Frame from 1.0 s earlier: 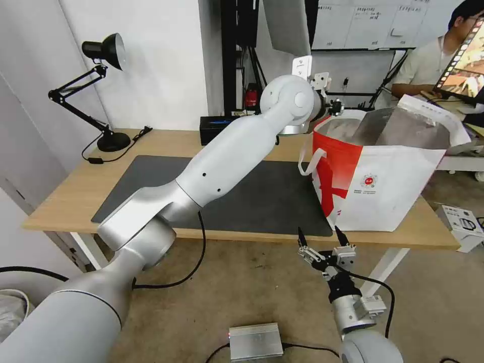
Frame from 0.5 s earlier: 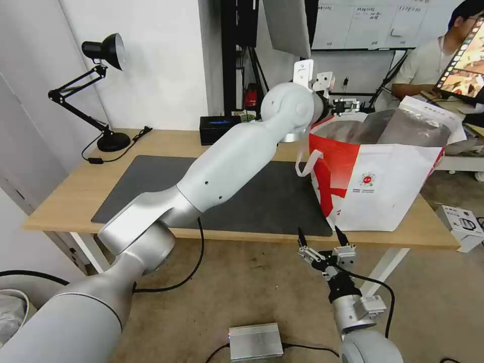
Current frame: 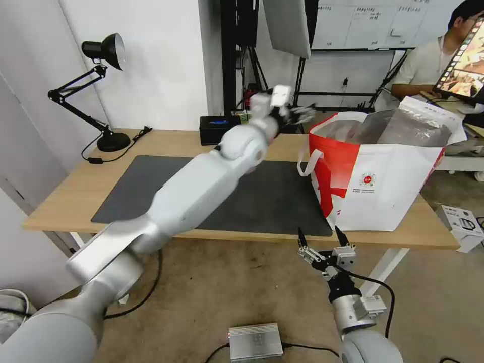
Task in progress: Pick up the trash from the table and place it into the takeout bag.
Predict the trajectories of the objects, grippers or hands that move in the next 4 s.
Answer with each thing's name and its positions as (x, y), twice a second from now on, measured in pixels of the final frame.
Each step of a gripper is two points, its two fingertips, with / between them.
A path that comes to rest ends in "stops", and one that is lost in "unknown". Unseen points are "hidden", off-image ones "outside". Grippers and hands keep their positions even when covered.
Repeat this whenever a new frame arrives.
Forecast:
robot's left gripper: (285, 97)/(317, 104) (239, 118)/(268, 126) (208, 149)/(236, 155) (187, 171)/(216, 176) (161, 186)/(192, 189) (145, 204)/(178, 206) (146, 207)/(179, 209) (150, 211)/(183, 214) (151, 212)/(185, 215)

